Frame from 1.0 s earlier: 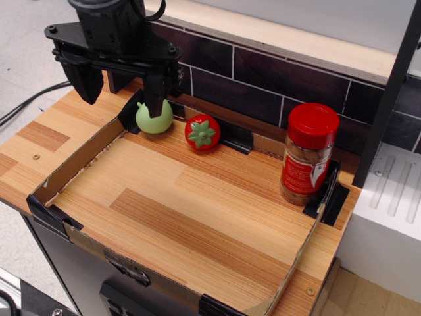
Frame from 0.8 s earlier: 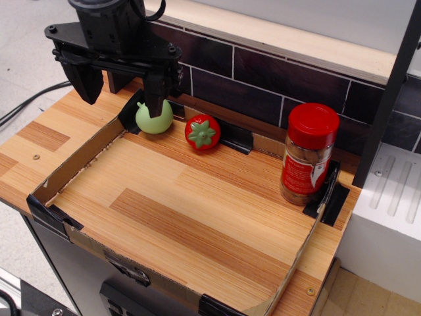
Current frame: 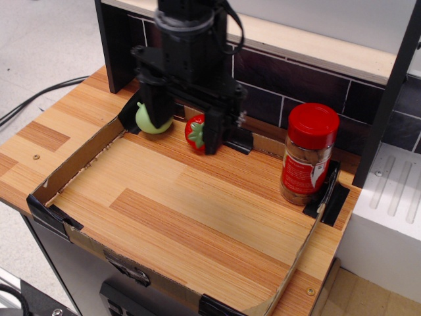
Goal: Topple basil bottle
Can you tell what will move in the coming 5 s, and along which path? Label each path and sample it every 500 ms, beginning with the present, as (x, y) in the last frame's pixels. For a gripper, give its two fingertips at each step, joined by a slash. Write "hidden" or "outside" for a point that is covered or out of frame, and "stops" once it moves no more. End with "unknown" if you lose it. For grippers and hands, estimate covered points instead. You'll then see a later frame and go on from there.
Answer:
red-capped basil bottle: (308, 153) (308, 153) (308, 153) (308, 153) (308, 153) (308, 153) (308, 153) (294, 156) (297, 142) (270, 162) (261, 169)
black robot gripper: (158, 128)/(210, 154) (208, 133)/(258, 162) (247, 135)/(300, 165) (263, 131)/(317, 160) (274, 129)/(327, 157) (279, 129)/(330, 154) (285, 128)/(334, 151) (269, 128)/(308, 152) (280, 118)/(305, 143) (258, 145)/(278, 169) (241, 165)/(259, 194)

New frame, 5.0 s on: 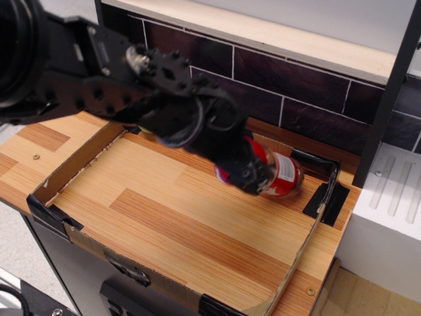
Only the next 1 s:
red-capped basil bottle: (261, 169) (224, 179) (207, 176)
black robot gripper: (241, 165)/(259, 194) (188, 183)/(216, 213) (159, 196)/(201, 224)

